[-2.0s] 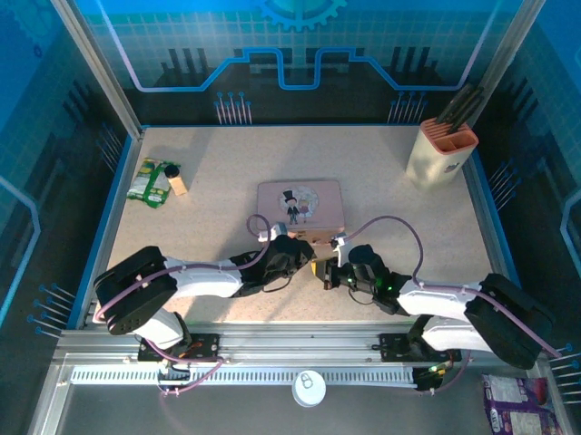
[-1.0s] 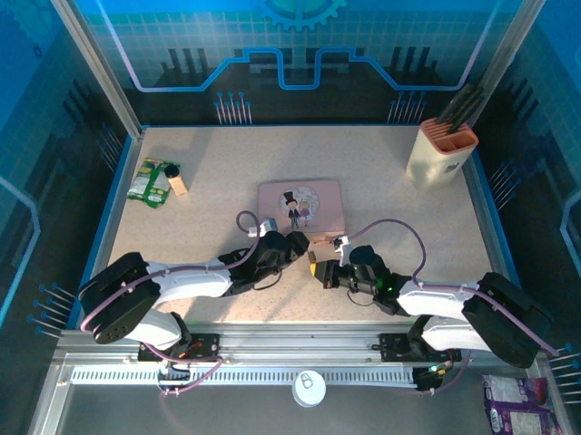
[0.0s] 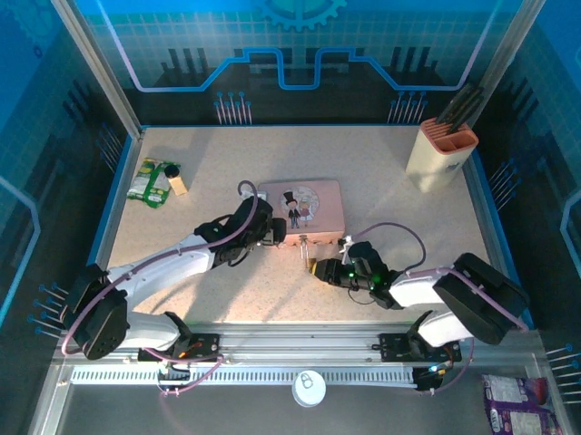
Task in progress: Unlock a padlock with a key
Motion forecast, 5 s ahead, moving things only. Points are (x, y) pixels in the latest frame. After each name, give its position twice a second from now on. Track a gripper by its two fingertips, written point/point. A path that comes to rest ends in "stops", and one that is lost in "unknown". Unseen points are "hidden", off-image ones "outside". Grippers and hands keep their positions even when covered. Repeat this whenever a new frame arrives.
small metal key: (313, 269) (312, 270) (311, 271) (311, 270) (310, 269) (310, 269) (308, 269) (307, 269) (306, 269) (304, 267) (302, 261)
robot's left gripper: (253, 221)/(278, 223) (252, 219)/(276, 220) (255, 221)/(278, 221) (257, 230)/(278, 229) (257, 231)/(278, 229) (256, 232)/(278, 229) (256, 232)/(277, 229) (256, 233)/(277, 230) (256, 234)/(277, 230) (260, 237)/(281, 232) (263, 238)/(284, 233)
robot's right gripper: (316, 266)/(322, 268) (322, 249)/(334, 249) (312, 240)/(325, 239) (315, 236)/(325, 236) (310, 242)/(317, 243) (307, 242)/(312, 243) (307, 241)/(308, 241) (308, 241)/(309, 241) (312, 241)/(312, 241) (315, 239)/(316, 240) (319, 236)/(319, 237)

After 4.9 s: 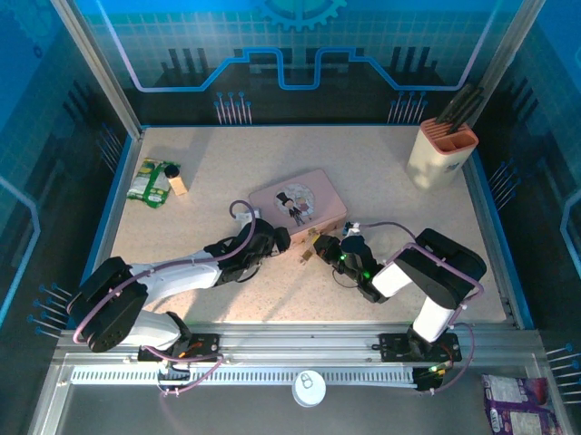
pink tin box: (298, 209) (299, 209) (299, 208) (299, 208) (299, 208) (299, 203) (303, 190) (305, 184) stops
brass padlock: (308, 251) (308, 247) (311, 243) (316, 239) (332, 237) (361, 237) (372, 252) (375, 264) (376, 268) stops
small metal key: (302, 262) (302, 257) (304, 252) (308, 248) (323, 245) (353, 250) (369, 267) (376, 281) (377, 287) stops
robot's left gripper: (263, 238)/(284, 233) (264, 239)/(285, 234) (264, 239)/(284, 233) (263, 239)/(284, 233) (262, 238)/(283, 232) (262, 227)/(283, 222) (270, 210)/(291, 206) (256, 205)/(281, 204) (213, 235)/(242, 236) stops
robot's right gripper: (318, 237)/(318, 237) (321, 235)/(321, 235) (323, 233)/(323, 234) (330, 229)/(330, 229) (345, 228)/(345, 229) (374, 222)/(375, 222) (380, 238)/(380, 238) (380, 254)/(380, 254) (380, 258)/(381, 258) (386, 258)/(386, 258) (384, 261)/(384, 261)

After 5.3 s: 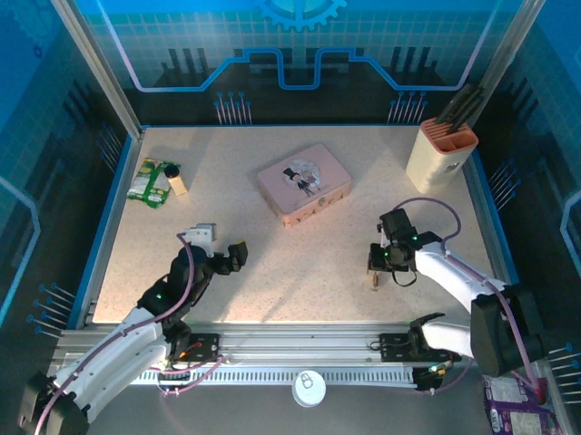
robot's left gripper: (208, 237)/(239, 239) (208, 238)/(239, 240) (206, 237)/(237, 239) (186, 230)/(220, 228) (170, 226)/(206, 222) (168, 226)/(202, 224) (191, 208)/(222, 211) (186, 196)/(217, 196) stops
robot's right gripper: (378, 261)/(378, 262) (369, 257)/(377, 258) (367, 234)/(386, 236) (375, 221)/(407, 221) (381, 226)/(413, 227) (383, 220)/(416, 219) (377, 216)/(409, 211) (378, 210)/(408, 207) (382, 198)/(413, 198) stops

